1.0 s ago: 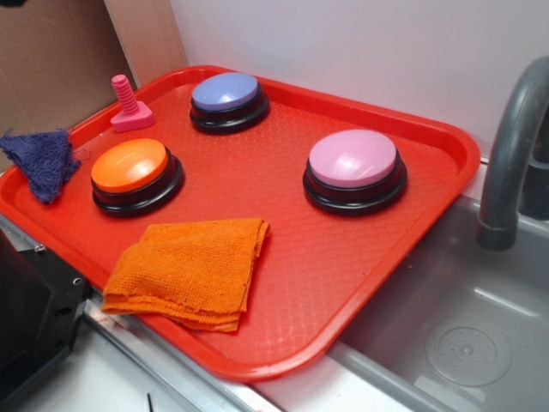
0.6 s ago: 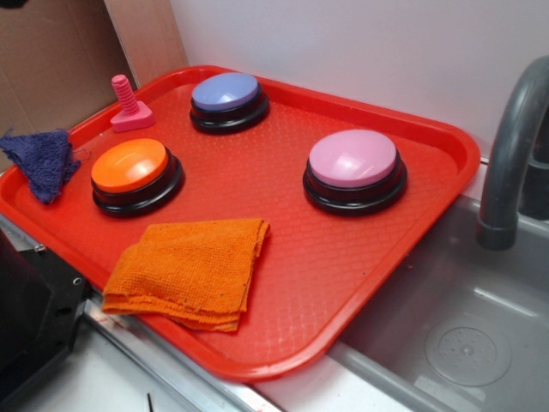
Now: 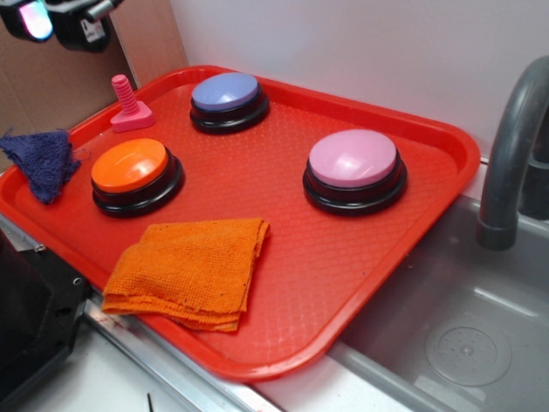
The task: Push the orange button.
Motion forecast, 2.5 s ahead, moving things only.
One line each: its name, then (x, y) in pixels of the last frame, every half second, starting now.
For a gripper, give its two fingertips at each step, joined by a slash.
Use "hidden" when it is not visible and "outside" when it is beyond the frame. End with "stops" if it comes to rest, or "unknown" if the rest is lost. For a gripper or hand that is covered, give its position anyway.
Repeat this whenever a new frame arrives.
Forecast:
robot's right gripper: (57, 45)/(103, 52) (74, 109)/(117, 122) (115, 140)/(154, 156) (133, 151)/(172, 169) (118, 152)/(156, 172) (99, 124)/(140, 142)

